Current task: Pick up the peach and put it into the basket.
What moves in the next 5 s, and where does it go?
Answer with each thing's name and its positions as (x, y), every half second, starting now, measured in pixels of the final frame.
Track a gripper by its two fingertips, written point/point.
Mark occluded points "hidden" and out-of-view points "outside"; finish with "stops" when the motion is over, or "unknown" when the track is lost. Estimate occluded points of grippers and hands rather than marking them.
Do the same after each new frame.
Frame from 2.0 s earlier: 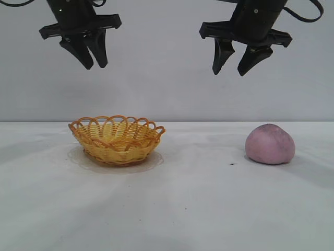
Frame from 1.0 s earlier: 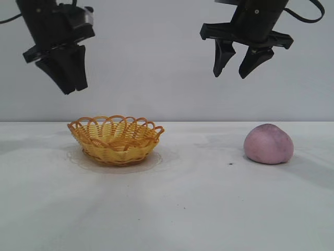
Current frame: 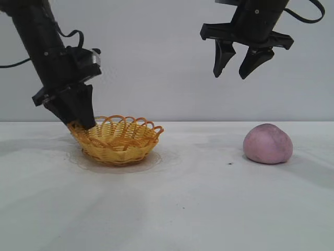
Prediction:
yellow wicker basket: (116, 141) (136, 121) (164, 82) (145, 134) (140, 147) stops
left gripper: (76, 129)/(89, 128) (93, 117)/(100, 115) (113, 95)/(118, 86) (88, 147)/(94, 135) (76, 153)/(98, 133) (49, 107)/(74, 95) (15, 70)/(40, 66) outside outside outside outside
right gripper: (216, 77)/(243, 78) (218, 76)/(244, 78) (221, 75)/(248, 76) (223, 75)/(250, 76) (223, 75)/(250, 77) (226, 79)/(254, 81) (231, 84)/(260, 85) (230, 83)/(258, 84) (229, 83)/(257, 84) (229, 86)/(257, 87) (230, 87)/(258, 88)

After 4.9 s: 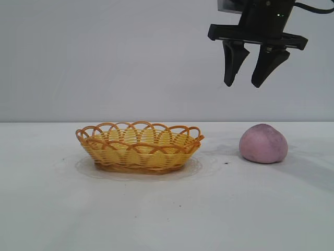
pink peach: (266, 144) (266, 144) (264, 139) (221, 89) (168, 115) (139, 136) (138, 139) stops
right gripper: (229, 86)/(257, 87) (237, 94)/(266, 95) (248, 116)/(269, 112) (215, 82)/(229, 75) (162, 109)/(175, 102) (127, 131)/(147, 125) (203, 91)/(230, 89) (285, 72)/(316, 73) outside outside outside

